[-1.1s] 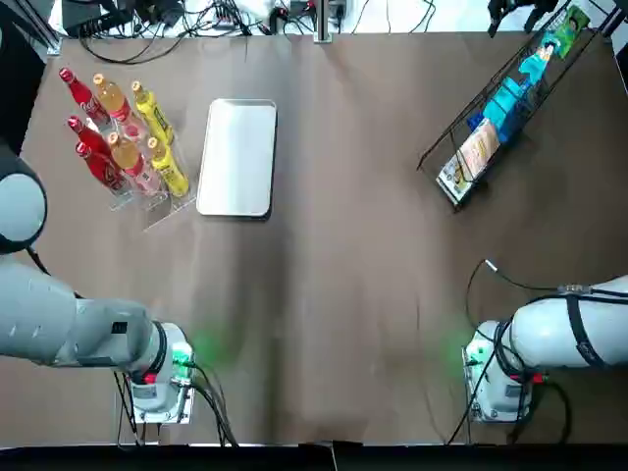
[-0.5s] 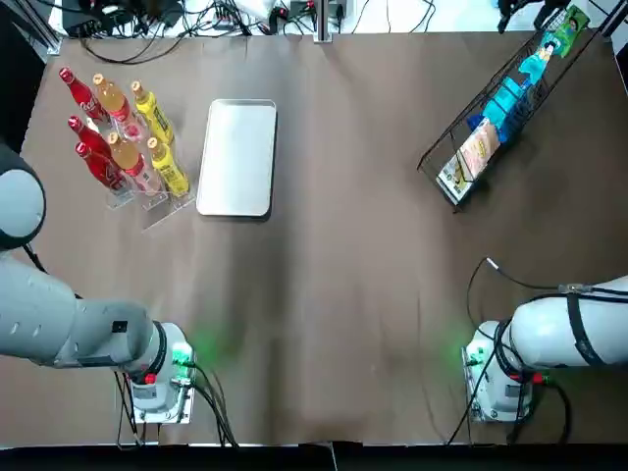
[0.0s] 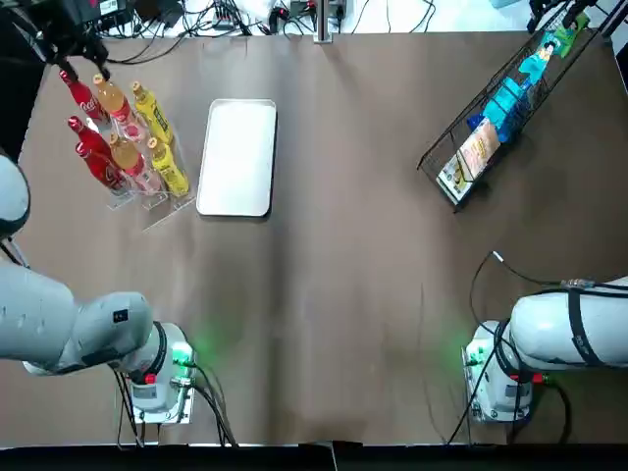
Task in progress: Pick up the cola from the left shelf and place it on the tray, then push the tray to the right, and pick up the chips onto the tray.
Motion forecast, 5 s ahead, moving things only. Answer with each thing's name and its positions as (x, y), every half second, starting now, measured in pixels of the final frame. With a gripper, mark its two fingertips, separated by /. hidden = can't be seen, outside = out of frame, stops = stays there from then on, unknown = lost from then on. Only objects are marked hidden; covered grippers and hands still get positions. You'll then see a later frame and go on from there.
red cola bottle: (94, 144) (94, 144) (94, 144) (89, 133) (82, 120) (79, 105) (126, 83) (179, 98) (220, 120) (227, 127) (228, 128)
turquoise chips packet: (538, 60) (538, 60) (537, 62) (537, 62) (537, 62) (537, 63) (537, 63) (539, 63) (540, 62) (541, 59) (544, 46)
left gripper: (75, 80)/(108, 78) (68, 115)/(98, 112) (74, 121)/(93, 123) (66, 109)/(83, 112) (57, 95)/(73, 98) (51, 78)/(66, 82) (101, 53)/(117, 53) (161, 72)/(176, 70) (206, 96)/(218, 94) (207, 97)/(227, 93) (197, 108)/(223, 102)
right gripper: (530, 31)/(566, 27) (535, 42)/(571, 38) (533, 52)/(569, 48) (531, 55)/(566, 51) (529, 57)/(564, 53) (527, 59)/(561, 55) (530, 60)/(558, 56) (534, 61)/(553, 57) (538, 60)/(549, 57) (539, 57)/(548, 55) (542, 43)/(550, 41)

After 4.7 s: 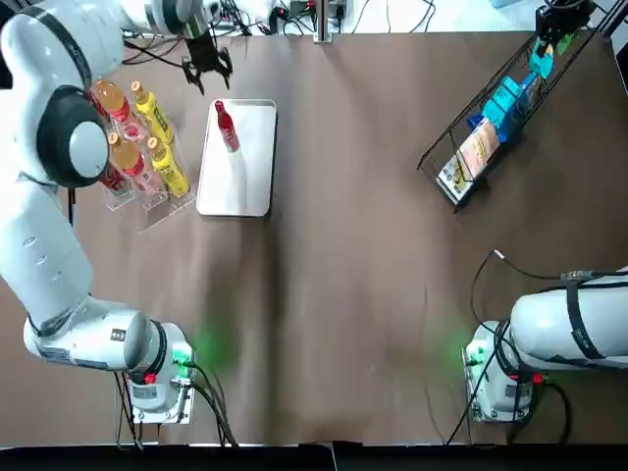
red cola bottle: (228, 128) (228, 128) (228, 128) (228, 128) (229, 125) (243, 126) (288, 137) (328, 151) (337, 154) stops
white rectangular tray: (237, 158) (237, 158) (237, 158) (237, 158) (240, 156) (255, 157) (298, 168) (337, 181) (345, 184) stops
turquoise chips packet: (542, 58) (545, 40) (532, 37) (505, 39) (473, 50) (441, 69) (406, 97) (378, 125) (373, 146) (371, 156) (370, 160)
left gripper: (203, 94)/(229, 89) (193, 115)/(220, 108) (197, 136)/(215, 133) (201, 147)/(212, 144) (204, 149)/(211, 148) (218, 153)/(222, 153) (259, 163)/(264, 163) (297, 175)/(302, 175) (299, 166)/(310, 164) (266, 124)/(290, 118) (198, 62)/(229, 58)
right gripper: (540, 56)/(548, 54) (543, 37)/(551, 35) (530, 34)/(538, 32) (503, 35)/(511, 33) (471, 47)/(479, 45) (437, 66)/(445, 65) (402, 94)/(409, 93) (375, 122)/(382, 121) (370, 144)/(377, 144) (368, 155)/(375, 154) (366, 159)/(373, 158)

